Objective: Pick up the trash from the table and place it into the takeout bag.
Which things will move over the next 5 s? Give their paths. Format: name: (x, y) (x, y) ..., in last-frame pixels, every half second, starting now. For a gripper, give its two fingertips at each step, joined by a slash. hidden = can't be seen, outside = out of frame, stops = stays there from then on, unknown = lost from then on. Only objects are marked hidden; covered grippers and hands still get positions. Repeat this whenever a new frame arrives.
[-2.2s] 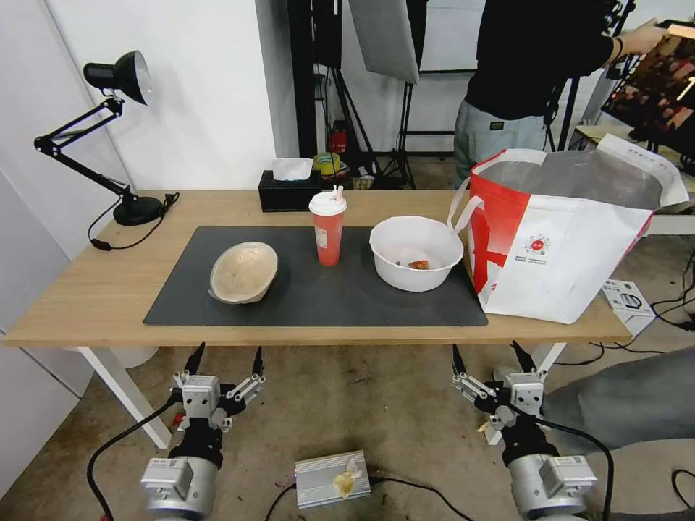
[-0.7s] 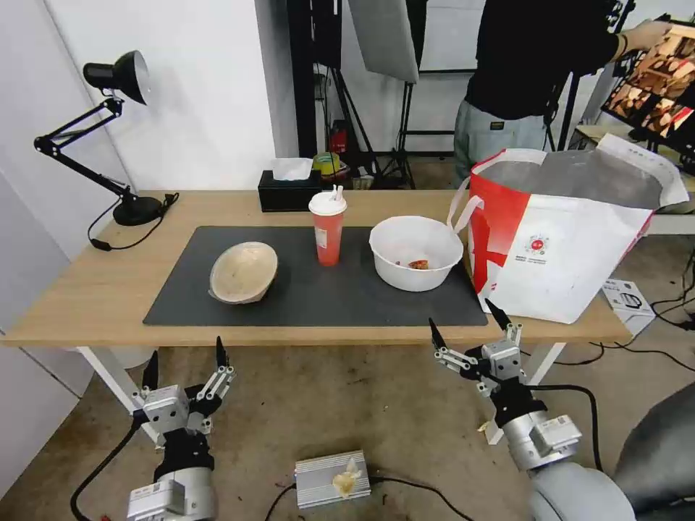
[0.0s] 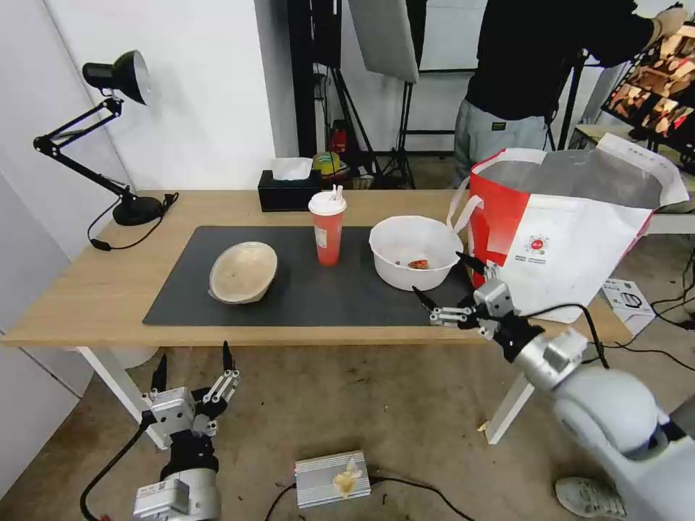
robot's left gripper: (163, 360)/(226, 345) (164, 365)/(226, 349) (164, 368)/(225, 351) (164, 369)/(226, 351) (171, 373)/(231, 356) (170, 373)/(230, 356) (168, 374)/(227, 356) (165, 376)/(224, 357) stops
robot's right gripper: (460, 255)/(415, 289) (430, 241)/(395, 274) (414, 240)/(383, 273) (417, 239)/(388, 270) (424, 243)/(397, 273) (416, 243)/(391, 272) (416, 245)/(392, 274) (417, 245)/(394, 274) (417, 250)/(396, 277) (410, 263)/(401, 275) (405, 268)/(405, 268)

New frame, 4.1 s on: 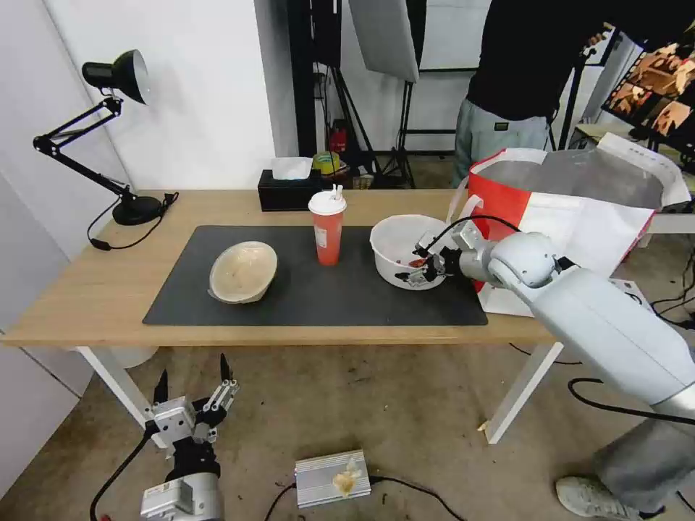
white plastic bowl: (416, 252) (417, 249) (418, 247) (415, 243) (401, 227) (402, 199) (412, 163) (425, 123) (473, 116) (511, 124) (538, 140)
robot's left gripper: (164, 376)/(224, 357) (165, 375)/(224, 356) (162, 375)/(221, 355) (159, 375)/(219, 355) (157, 374)/(217, 354) (151, 374)/(214, 353) (149, 376)/(211, 355) (147, 376)/(210, 355) (147, 374)/(210, 353) (150, 375)/(213, 354) (153, 376)/(215, 355)
robot's right gripper: (416, 252)/(397, 276) (408, 265)/(402, 273) (403, 268)/(403, 268) (386, 259)/(386, 259) (367, 242)/(367, 242) (372, 214)/(371, 214) (371, 183)/(371, 184) (392, 133)/(392, 133) (441, 124)/(441, 124) (490, 124)/(490, 124) (506, 146)/(506, 146)

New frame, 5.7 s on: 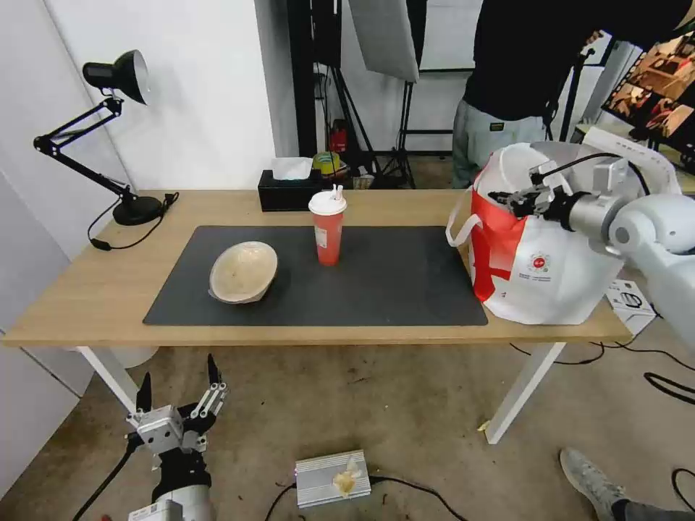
white plastic bowl: (521, 187) (497, 199) (488, 194) (486, 206) hidden hidden hidden hidden hidden hidden hidden
red and white takeout bag: (557, 226) (544, 219) (535, 215) (535, 214) (539, 215) (547, 216) (553, 218) stops
robot's left gripper: (147, 379)/(211, 357) (149, 380)/(213, 359) (155, 381)/(218, 361) (160, 383)/(221, 363) (161, 383)/(222, 364) (161, 381)/(222, 362) (159, 380)/(221, 361) (152, 380)/(215, 360) (149, 379)/(212, 358) (143, 375)/(207, 354) (144, 373)/(208, 352)
robot's right gripper: (490, 195)/(490, 195) (470, 201)/(470, 201) (462, 196)/(462, 196) (471, 191)/(460, 193) (485, 185)/(455, 191) (497, 181)/(461, 198) (507, 160)/(467, 179) (528, 119)/(481, 135) (545, 89)/(489, 96) (557, 144)/(496, 142) (538, 202)/(476, 200)

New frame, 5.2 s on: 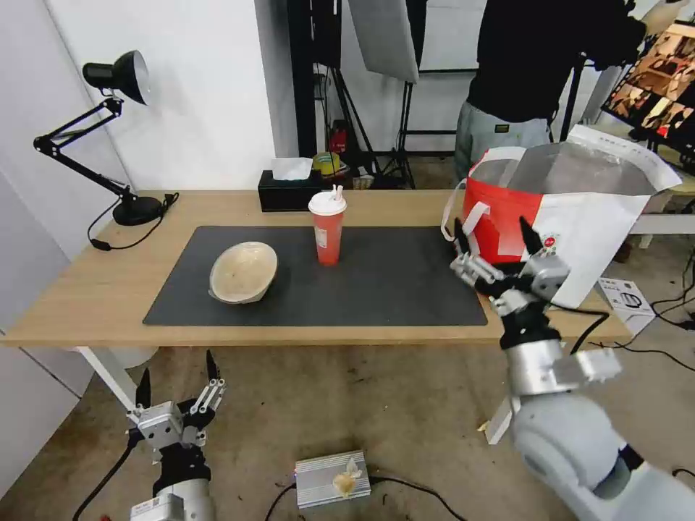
robot's right gripper: (521, 218)/(457, 221) (502, 285)/(440, 291) (490, 335)/(431, 342) (492, 337)/(433, 343) (471, 306)/(413, 318) (394, 272)/(351, 305) (362, 251)/(325, 282) (370, 235)/(330, 257) (373, 236)/(334, 252) (365, 233)/(329, 246) (359, 224)/(324, 236)

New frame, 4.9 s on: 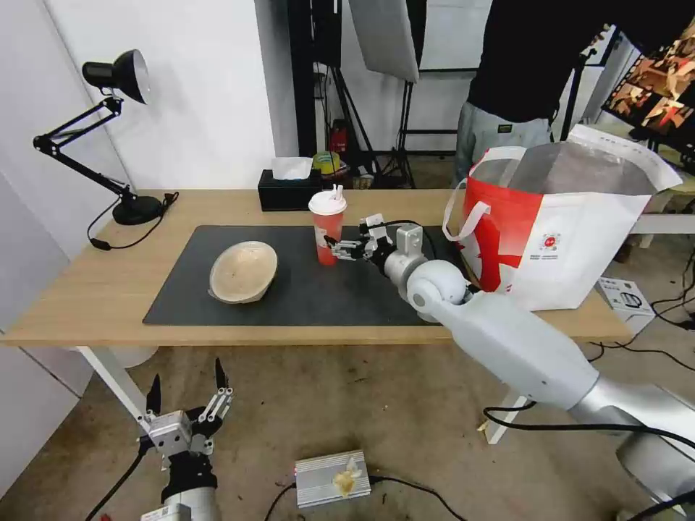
red cup with white lid: (328, 226) (328, 226) (328, 226) (328, 226) (328, 226) (328, 226) (328, 226) (330, 223) (338, 212) (358, 182) (398, 138)
robot's right gripper: (361, 225)/(325, 237) (356, 222)/(321, 233) (357, 223)/(323, 233) (350, 221)/(316, 231) (349, 224)/(316, 233) (343, 227)/(310, 235) (341, 229)/(309, 237) (329, 233)/(306, 238) (333, 223)/(327, 225) (343, 196)/(341, 197) (383, 154)/(381, 154)

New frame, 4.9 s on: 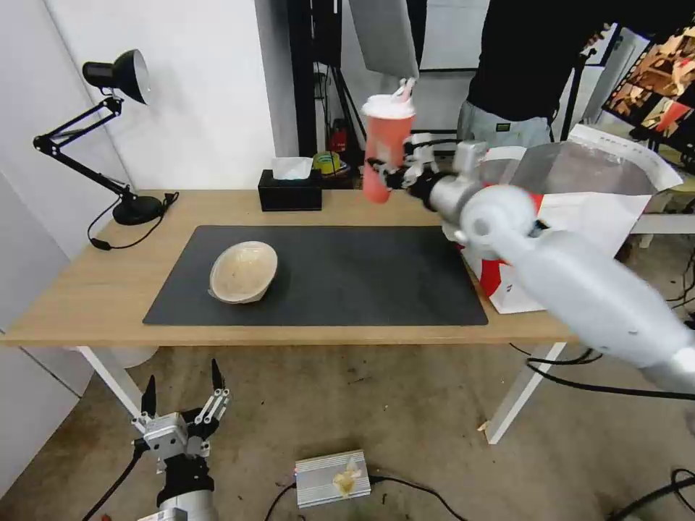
red cup with white lid: (386, 143) (447, 115) (495, 96) (517, 98) (532, 106) (539, 120) (535, 142) (534, 157) (535, 160) (523, 170) hidden
robot's left gripper: (152, 381)/(215, 362) (165, 376)/(226, 358) (168, 376)/(230, 359) (176, 377)/(236, 360) (174, 380)/(235, 364) (175, 383)/(235, 367) (174, 383)/(234, 367) (177, 384)/(237, 368) (180, 385)/(239, 369) (177, 385)/(236, 369) (175, 385)/(235, 369)
robot's right gripper: (374, 159)/(372, 159) (434, 135)/(432, 136) (482, 121)/(479, 123) (514, 105)/(511, 106) (532, 115)/(529, 117) (530, 144)/(528, 146) (531, 169)/(529, 171) (532, 179)/(531, 181) (536, 179)/(535, 181) (543, 172)/(538, 182) (554, 157)/(537, 189)

